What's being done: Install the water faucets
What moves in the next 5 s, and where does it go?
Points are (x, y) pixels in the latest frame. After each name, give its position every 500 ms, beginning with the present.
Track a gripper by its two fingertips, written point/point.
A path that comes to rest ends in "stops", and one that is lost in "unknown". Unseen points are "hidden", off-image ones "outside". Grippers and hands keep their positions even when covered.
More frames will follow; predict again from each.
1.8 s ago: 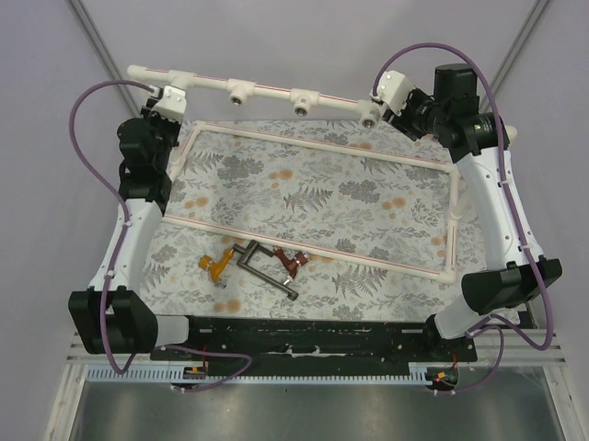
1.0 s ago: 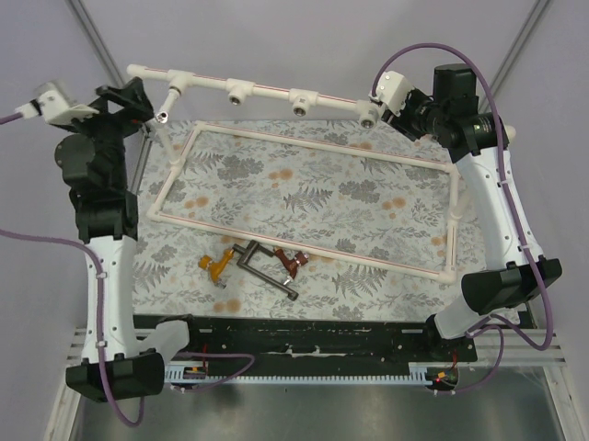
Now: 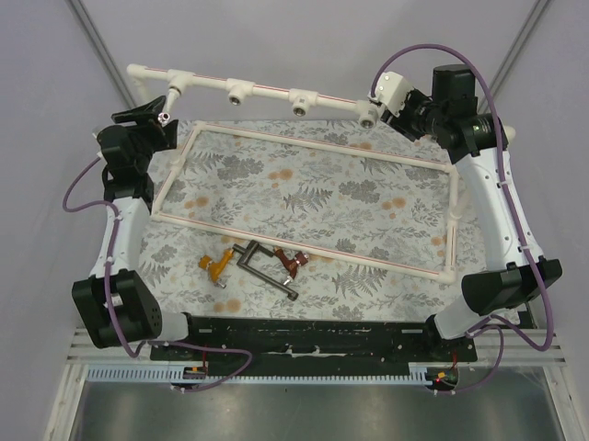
left gripper: (165, 96)/(177, 121) (169, 92)/(173, 107) (158, 103)/(172, 107) (138, 101)/(170, 110) (137, 91)/(145, 125) (156, 102)/(170, 131) (160, 105)/(170, 126) (149, 102)/(158, 120) (141, 101)/(149, 133) (152, 95)/(170, 122) (164, 96)/(171, 115)

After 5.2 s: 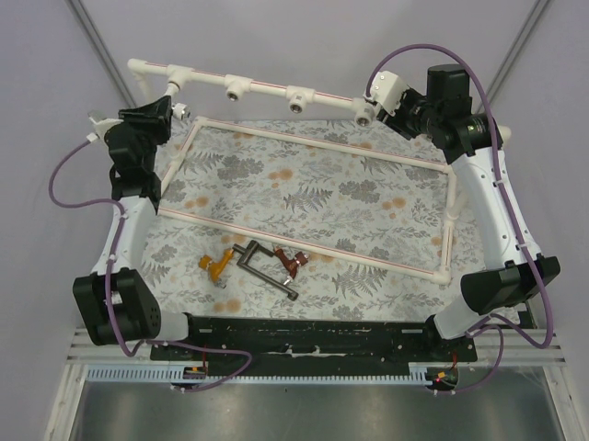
white faucet with blue-capped knob: (172, 105) (168, 106) (166, 106) (166, 107) (163, 104) stops
left gripper: (169, 96)/(171, 111) (160, 103)/(174, 109) (155, 95)/(166, 117) (154, 95)/(164, 124) (161, 101)/(169, 122) (163, 102)/(170, 112) (153, 109)/(169, 112) (146, 108)/(168, 111) (115, 105)/(149, 102) (77, 142)/(115, 127) (77, 203)/(114, 181)
right gripper: (378, 116)/(387, 102) (377, 117)/(387, 103) (377, 118)/(387, 104) (377, 118)/(387, 104) (377, 117)/(387, 103) (377, 117)/(387, 103) (377, 118)/(387, 104) (377, 118)/(387, 104) (375, 115)/(393, 91) (405, 133)/(430, 118) (437, 194)/(461, 196)

